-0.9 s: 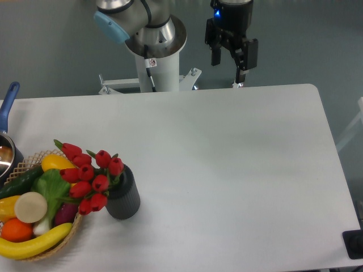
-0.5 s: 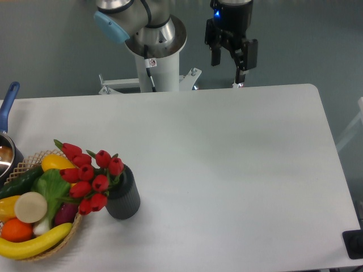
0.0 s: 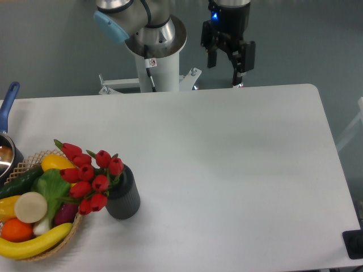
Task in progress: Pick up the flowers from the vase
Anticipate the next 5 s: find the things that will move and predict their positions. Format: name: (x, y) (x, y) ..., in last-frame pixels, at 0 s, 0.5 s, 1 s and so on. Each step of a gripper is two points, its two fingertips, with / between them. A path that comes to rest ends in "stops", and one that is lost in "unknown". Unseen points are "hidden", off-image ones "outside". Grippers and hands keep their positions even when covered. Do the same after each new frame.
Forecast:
red tulip bouquet: (91, 178) (91, 178) (91, 178) (91, 178) (91, 178) (91, 178) (91, 178) (91, 178) (90, 178) (89, 177) (84, 176)
gripper: (235, 83)/(211, 67) (225, 90)/(198, 75) (216, 106)/(184, 93) (191, 133)/(160, 119) (162, 156)/(133, 136) (137, 169)/(112, 146) (127, 179)/(104, 154) (123, 186)/(101, 160) (116, 190)/(95, 163) (111, 190)/(92, 165) (104, 185)/(96, 174)

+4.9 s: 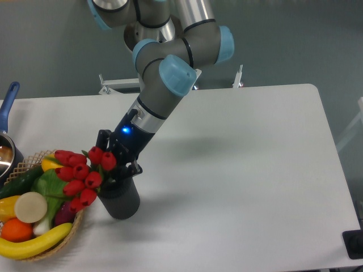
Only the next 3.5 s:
red tulip bouquet: (83, 176) (85, 175) (83, 169) (80, 161) (70, 145) (98, 139) (125, 133) (164, 135)
gripper: (105, 185)/(95, 173) (105, 184)/(97, 175) (103, 179)/(94, 169) (98, 174)/(88, 164) (87, 159)/(76, 148) (95, 152)/(81, 141) (139, 149)/(124, 139) (190, 154)/(174, 146)

